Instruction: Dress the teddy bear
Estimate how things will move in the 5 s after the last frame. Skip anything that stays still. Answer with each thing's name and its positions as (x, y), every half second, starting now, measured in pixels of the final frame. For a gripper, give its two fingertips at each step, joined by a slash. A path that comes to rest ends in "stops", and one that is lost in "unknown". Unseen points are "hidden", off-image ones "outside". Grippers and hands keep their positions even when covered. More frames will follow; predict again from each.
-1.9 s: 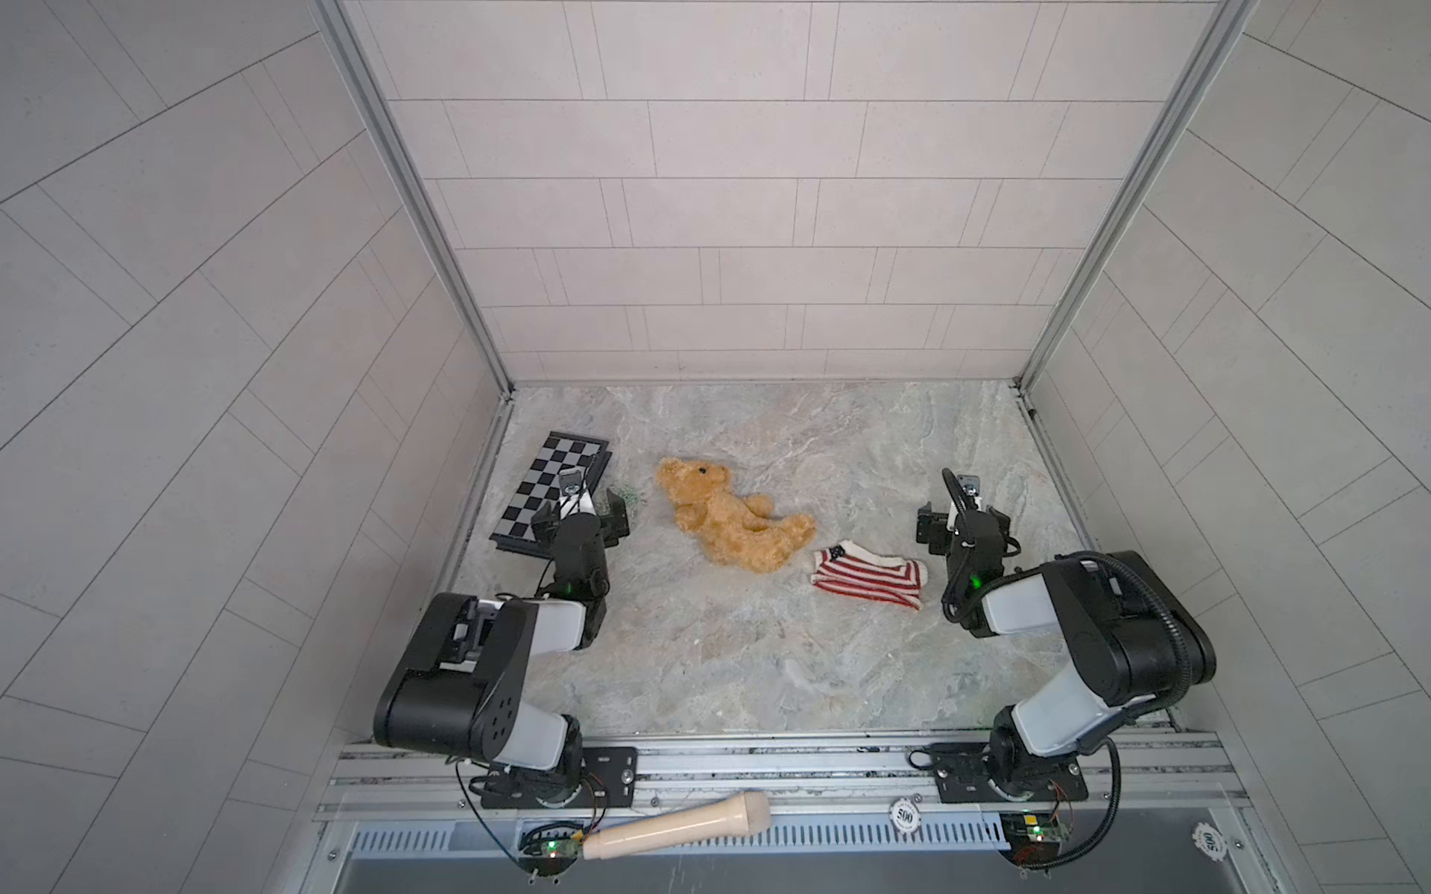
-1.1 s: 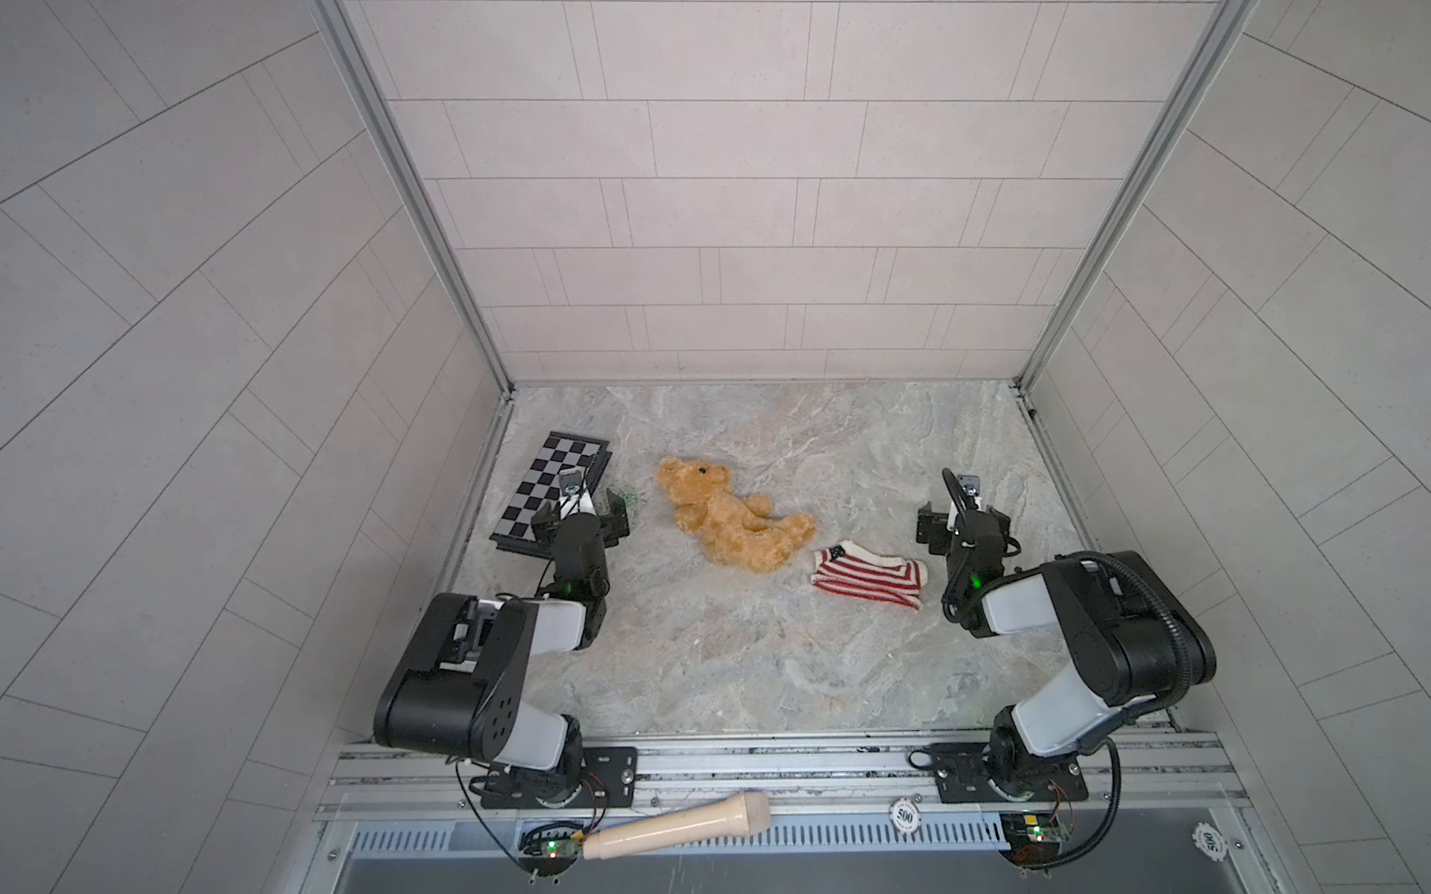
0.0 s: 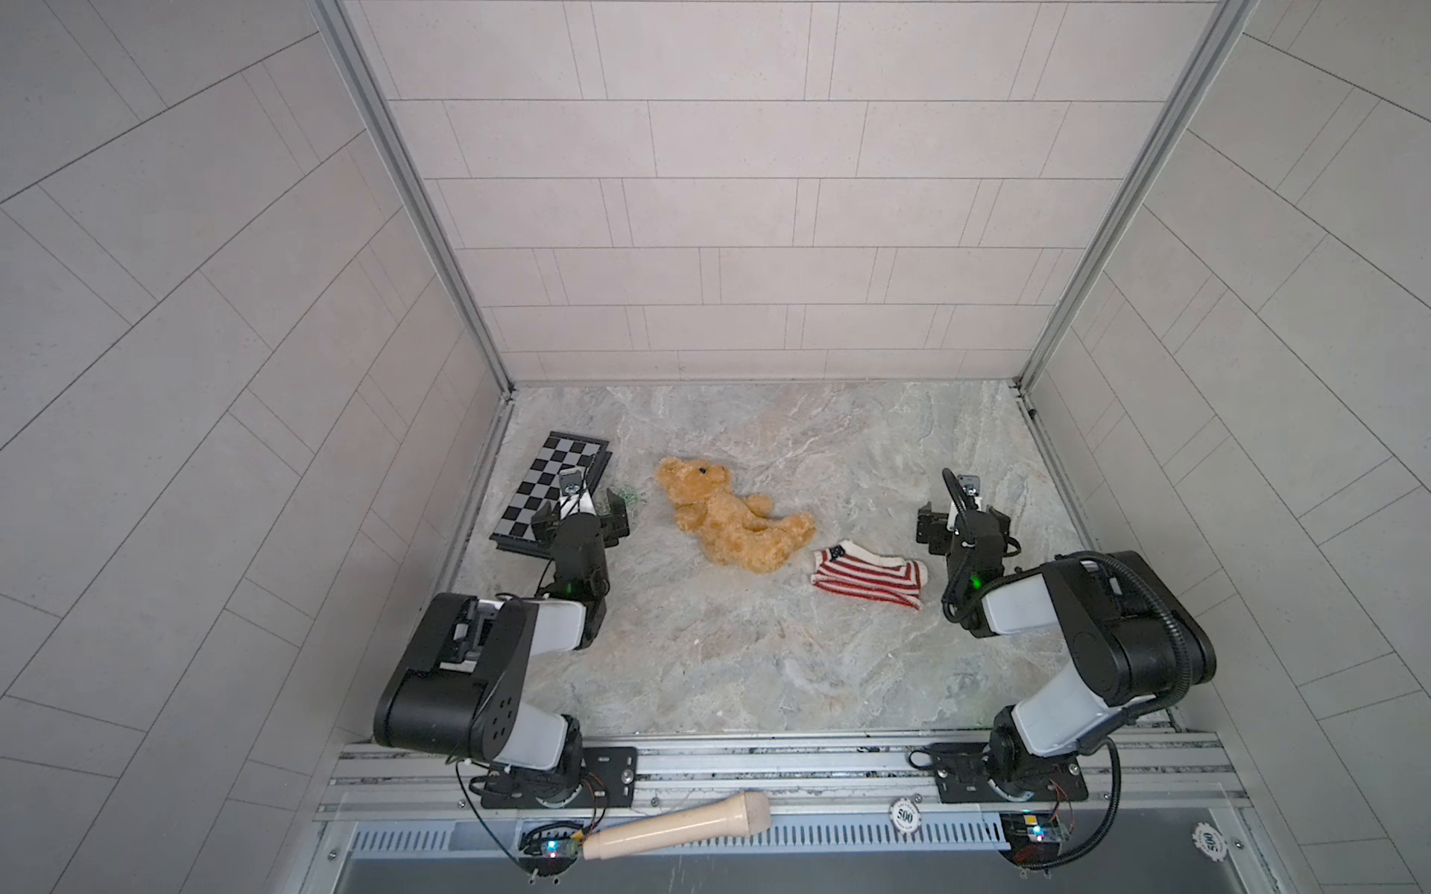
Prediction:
tan teddy bear: (729, 516) (729, 516) (729, 516) (727, 517) (724, 518) (722, 518) (718, 516) (732, 531) (749, 566) (750, 577) (749, 583)
left gripper: (548, 492)/(613, 489) (548, 492)/(613, 489) (540, 482)/(611, 476) (589, 487)/(646, 493) (648, 495)/(686, 516) (703, 503)/(724, 537) (713, 512)/(724, 539) (720, 529)/(724, 553) (735, 567)/(732, 590) (749, 577)/(743, 598) (762, 580)/(754, 599)
right gripper: (926, 505)/(991, 507) (928, 505)/(993, 507) (944, 489)/(1016, 497) (884, 516)/(944, 530) (813, 548)/(857, 569) (746, 581)/(775, 608) (727, 617)/(765, 648) (794, 566)/(821, 599) (830, 544)/(850, 577) stops

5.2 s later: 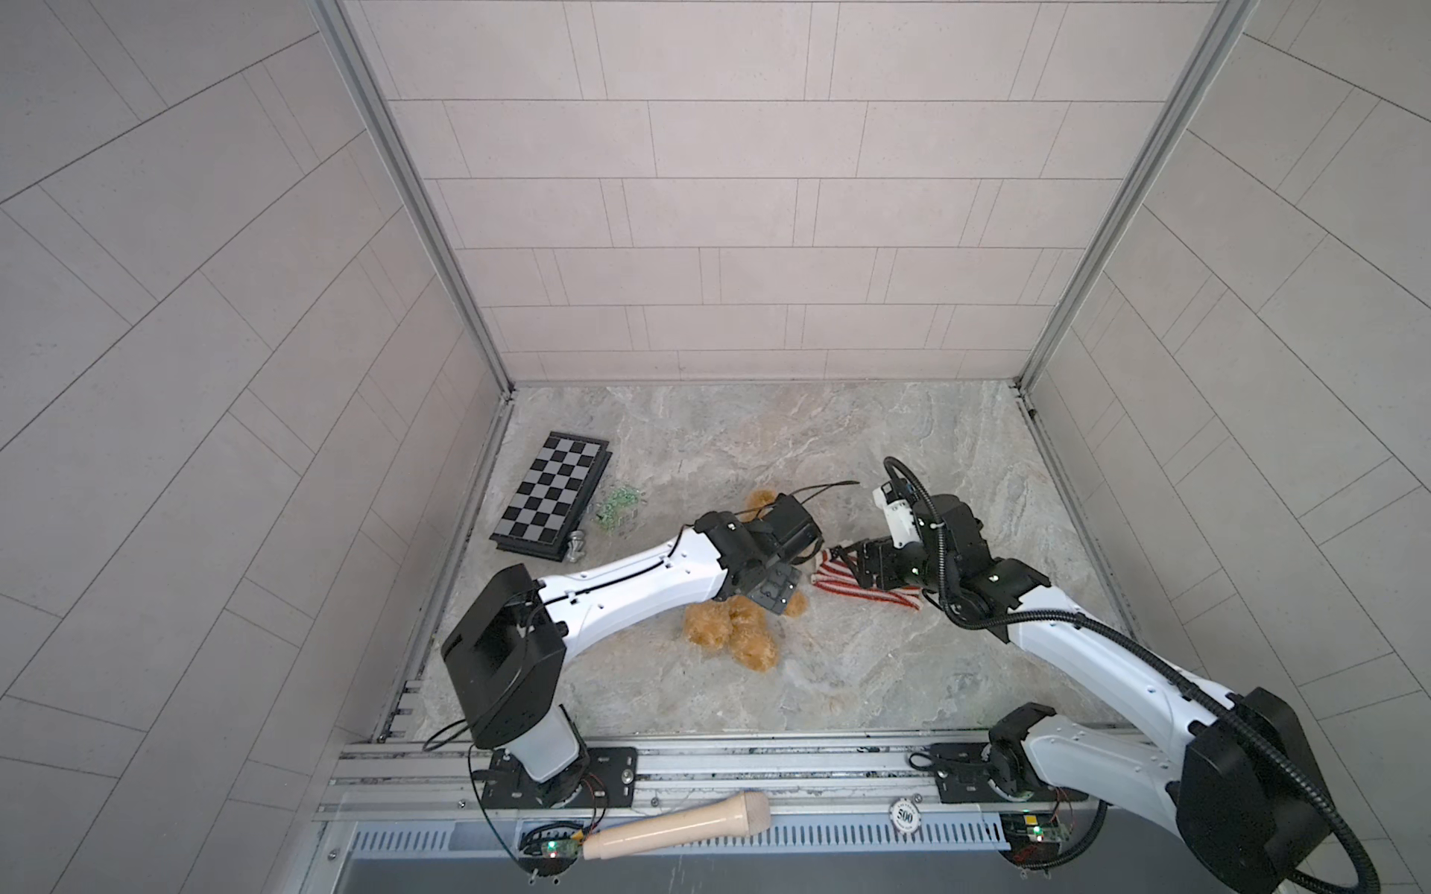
tan teddy bear: (749, 586) (748, 582) (740, 576) (722, 569) (707, 559) (699, 568) (693, 577) (694, 582) stops
red and white striped sweater: (870, 574) (870, 574) (870, 574) (870, 574) (870, 574) (853, 567) (841, 561) stops
left gripper: (767, 581)/(758, 599) (761, 575)/(753, 594) (746, 568)/(741, 588) (722, 563)/(720, 584) (702, 557)/(702, 579) (693, 564)/(694, 587) (686, 573)/(689, 595) stops

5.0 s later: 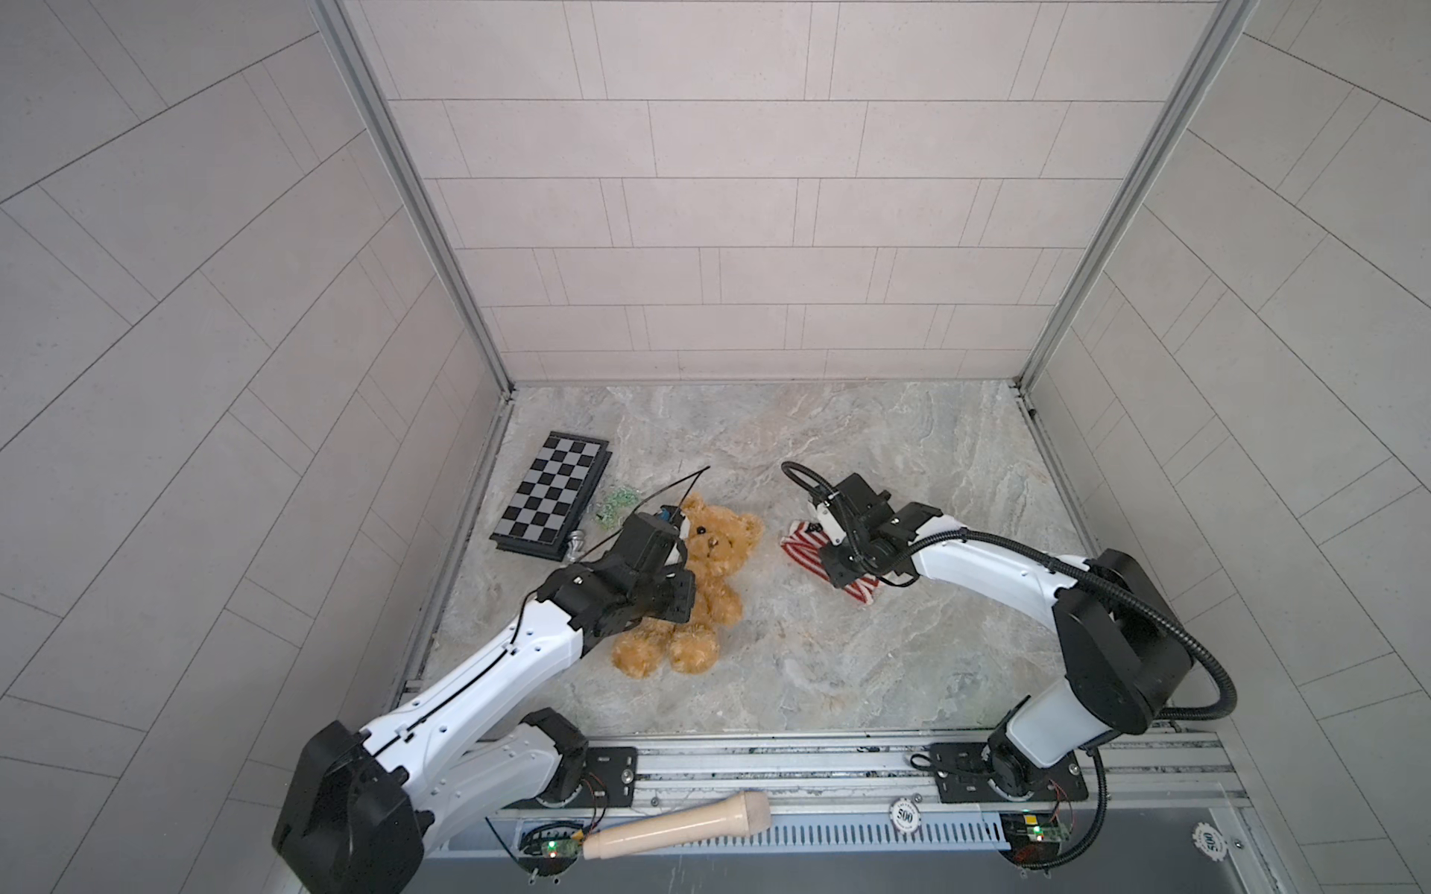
tan teddy bear: (693, 588) (721, 632) (741, 650) (756, 644) (754, 624) (751, 621) (747, 619) (751, 620) (753, 617) stops
left gripper: (686, 581)/(686, 603) (718, 622)/(711, 645) (741, 638)/(730, 660) (756, 630)/(745, 653) (751, 612)/(740, 635) (749, 612)/(740, 635) (747, 608)/(738, 630) (756, 612)/(746, 634) (760, 610)/(749, 633) (768, 606)/(755, 626) (769, 599)/(754, 620)
right gripper: (830, 570)/(838, 583) (837, 575)/(845, 588) (840, 579)/(847, 592) (838, 583)/(847, 597) (838, 588)/(845, 601) (836, 590)/(843, 603) (827, 590)/(836, 606) (809, 574)/(818, 589) (793, 562)/(799, 571) stops

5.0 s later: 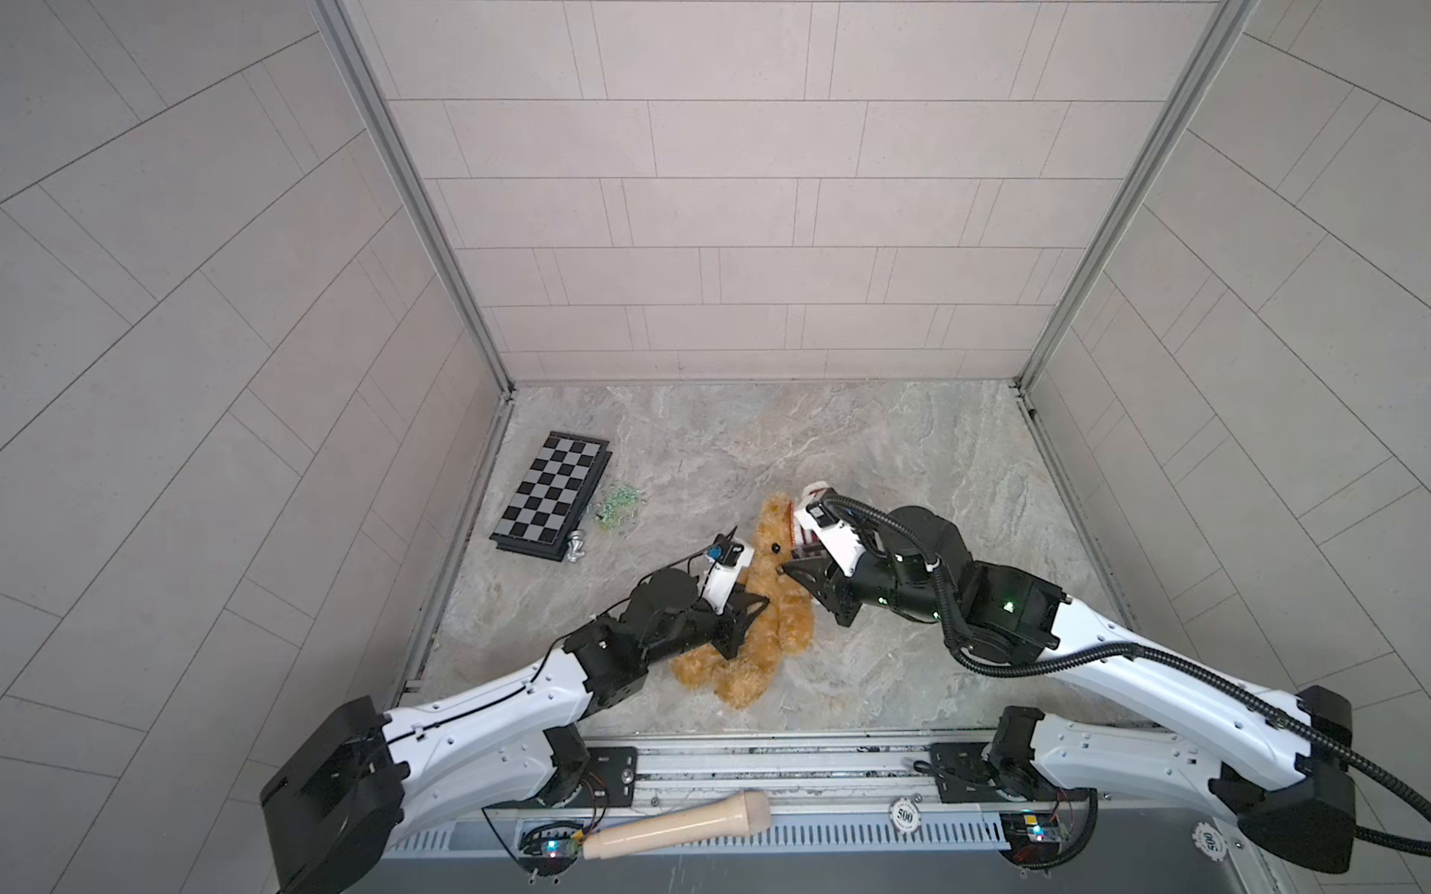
tan teddy bear: (758, 608) (758, 601) (758, 597) (760, 601) (756, 603) (762, 586) (772, 581) (784, 577) (779, 585) (776, 592) (773, 599)
red and white striped sweater: (821, 534) (812, 534) (809, 532) (813, 540) (808, 541) (805, 523) (805, 521) (801, 527) (789, 538) (778, 544) (768, 550)
left gripper: (769, 599)/(754, 619) (762, 594)/(749, 614) (758, 590)/(745, 612) (762, 598)/(748, 616) (760, 601)/(747, 619) (766, 580)/(755, 600) (769, 578)/(759, 595) (769, 558)/(763, 571) (762, 541)/(759, 552) (742, 533)/(740, 543) (722, 526)/(720, 535)
right gripper: (783, 563)/(789, 572) (818, 536)/(826, 547) (847, 525)/(854, 534) (824, 539)/(832, 532) (813, 541)/(822, 534) (812, 525)/(821, 517) (812, 519)/(820, 511) (808, 526)/(815, 519) (798, 541)/(805, 534) (797, 550)/(804, 543) (796, 558)/(803, 551)

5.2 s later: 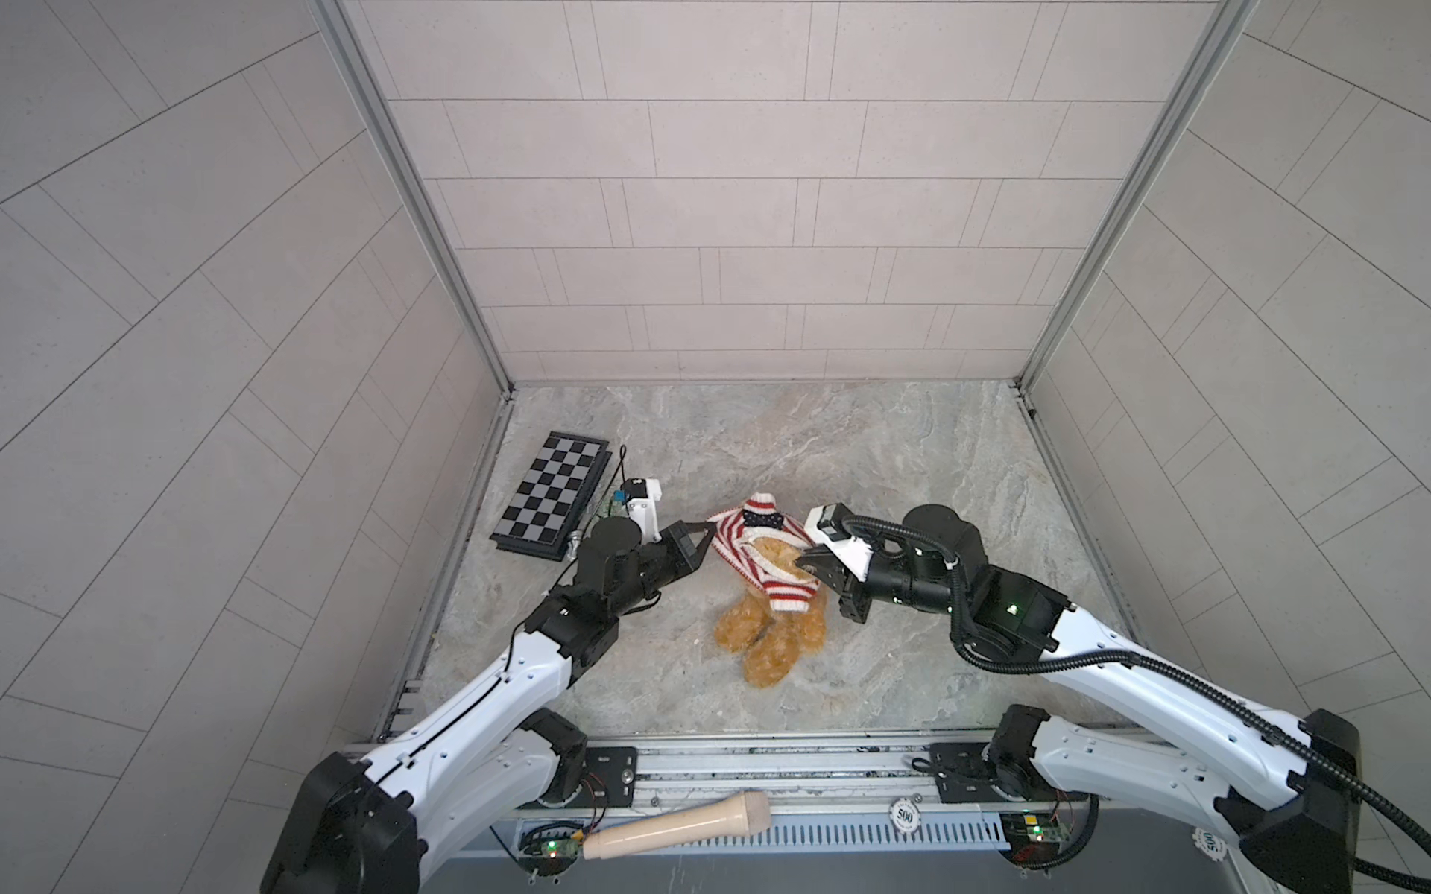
tan teddy bear: (771, 601) (771, 604) (771, 609) (771, 613) (772, 615) (774, 615) (774, 613) (771, 609) (769, 611) (771, 627) (774, 630)
red and white striped sweater: (765, 552) (766, 560) (770, 568) (774, 576) (774, 581) (778, 580) (784, 577) (774, 566) (762, 562) (759, 575) (764, 579)
left gripper: (715, 523)/(713, 532) (715, 528)/(713, 536) (723, 534)/(722, 543) (731, 537)/(730, 546) (741, 531)/(738, 540) (757, 527)/(755, 535) (768, 522)/(766, 531) (738, 519)/(736, 527) (706, 524)/(704, 532) (706, 552)/(704, 561) (715, 568)/(715, 581)
right gripper: (796, 561)/(803, 554) (795, 567)/(801, 561) (797, 576)/(802, 570) (797, 585)/(802, 578) (794, 590)/(798, 583) (794, 590)/(798, 583) (797, 585)/(802, 578) stops

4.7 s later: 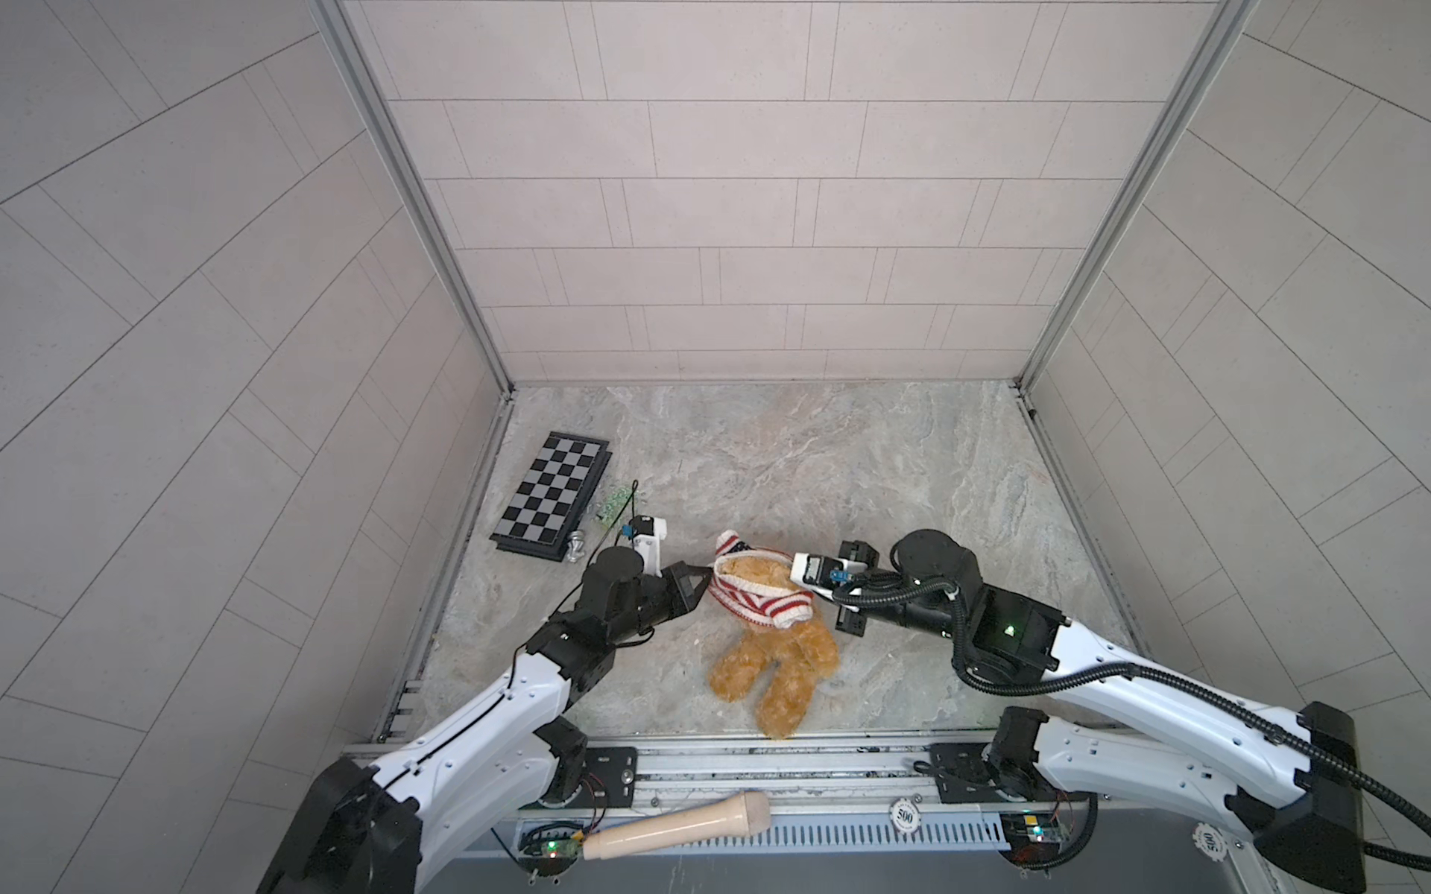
tan teddy bear: (771, 637) (776, 626) (778, 602) (793, 591) (801, 587) (809, 585) (819, 595) (808, 604) (801, 606) (798, 615) (812, 628)
red and white striped sweater: (760, 583) (767, 577) (769, 563) (782, 551) (791, 543) (801, 540) (814, 556) (800, 569) (796, 577) (796, 590) (801, 597)
left gripper: (713, 568)/(711, 577) (715, 568)/(718, 583) (725, 560)/(730, 573) (747, 559)/(751, 570) (764, 555)/(767, 565) (780, 557)/(783, 566) (792, 583)/(794, 592) (772, 575)/(775, 586) (776, 577)/(776, 588) (787, 572)/(783, 586) (789, 579)/(783, 595)
right gripper: (794, 583)/(798, 574) (796, 572)/(801, 563) (802, 552)/(806, 543) (817, 538)/(822, 530) (824, 537)/(830, 530) (831, 539)/(838, 532) (841, 550)/(848, 543) (829, 561)/(835, 554) (818, 563)/(825, 557) stops

